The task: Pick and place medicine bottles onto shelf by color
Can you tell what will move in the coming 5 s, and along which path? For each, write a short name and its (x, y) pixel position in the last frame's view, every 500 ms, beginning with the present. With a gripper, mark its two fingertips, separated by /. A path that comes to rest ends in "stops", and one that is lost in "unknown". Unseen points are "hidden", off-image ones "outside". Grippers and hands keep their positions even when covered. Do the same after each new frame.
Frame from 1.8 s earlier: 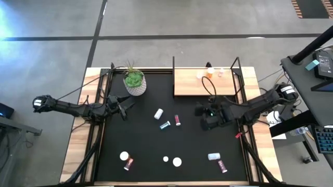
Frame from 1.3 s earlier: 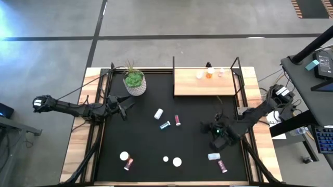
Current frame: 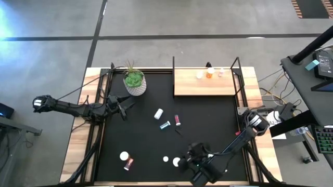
small dark bottle with white cap: (166, 159) (166, 159) (166, 159) hidden (166, 159) (166, 159) (166, 159) (169, 149) (172, 137) (184, 116) (195, 97)
right gripper: (177, 164)/(182, 155) (171, 164)/(174, 154) (165, 163)/(168, 153) (163, 162)/(166, 153) (164, 163)/(166, 155) (164, 162)/(166, 156) (164, 162)/(166, 156) (168, 152)/(169, 147) (171, 140)/(173, 134) (182, 118)/(185, 114) (192, 96)/(197, 93)

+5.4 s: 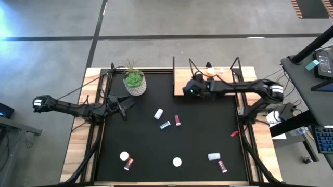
right gripper: (192, 83)/(197, 80) (188, 74)/(193, 72) (187, 75)/(191, 73) (187, 76)/(193, 73) (187, 76)/(195, 72) (192, 84)/(200, 78) (195, 96)/(201, 89) (196, 114)/(197, 105) (190, 122)/(191, 112) (186, 125)/(187, 115) (180, 126)/(181, 117)

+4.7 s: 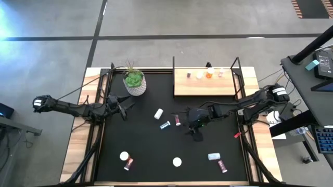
pink bottle with white cap: (177, 120) (177, 120) (177, 120) (177, 120) (177, 120) (177, 120) (177, 121) (176, 122) (177, 120) (183, 101) (185, 98)
right gripper: (184, 125)/(186, 115) (177, 127)/(177, 117) (180, 125)/(173, 119) (182, 121)/(173, 121) (180, 120)/(174, 121) (180, 120)/(174, 120) (179, 121)/(174, 120) (179, 121)/(174, 120) (180, 121)/(175, 118) (183, 103)/(184, 99) (186, 101)/(188, 96)

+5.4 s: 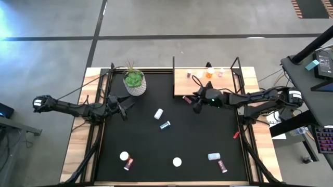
pink bottle with white cap: (187, 99) (187, 99) hidden hidden hidden hidden (185, 108) (184, 117) (183, 117) (183, 116) hidden
right gripper: (187, 102)/(190, 98) (187, 101)/(190, 97) (187, 102)/(190, 97) (187, 102)/(190, 98) (188, 102)/(190, 98) (188, 103)/(190, 99) (185, 110)/(187, 105) (184, 120)/(186, 115) (183, 120)/(185, 115) (183, 119)/(185, 114) (183, 116)/(185, 112)

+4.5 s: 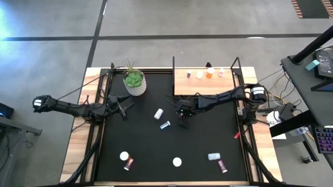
pink bottle with white cap: (183, 116) hidden hidden (188, 91) (190, 90) (192, 88) (190, 87) (190, 87) (186, 87) (182, 97) (181, 104)
right gripper: (183, 119)/(185, 114) (183, 116)/(185, 112) (183, 106)/(186, 102) (185, 98)/(189, 94) (188, 93)/(193, 90) (190, 91)/(194, 89) (188, 89)/(193, 87) (188, 90)/(193, 88) (184, 89)/(189, 87) (180, 99)/(184, 96) (179, 107)/(183, 103)

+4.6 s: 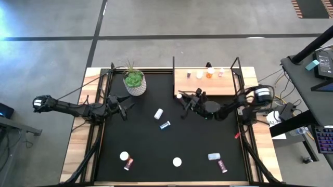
pink bottle with white cap: (181, 99) (181, 106) (181, 113) stops
left gripper: (130, 96)/(135, 103) (132, 97)/(135, 105) (133, 99)/(135, 107) (137, 100)/(137, 109) (153, 104)/(155, 113) (172, 107)/(174, 117) (183, 109)/(184, 118) (183, 109)/(185, 117) (183, 110)/(185, 117) stops
right gripper: (179, 101)/(183, 98) (180, 108)/(183, 105) (180, 116)/(182, 111) (181, 118)/(182, 113) (180, 116)/(181, 111) stops

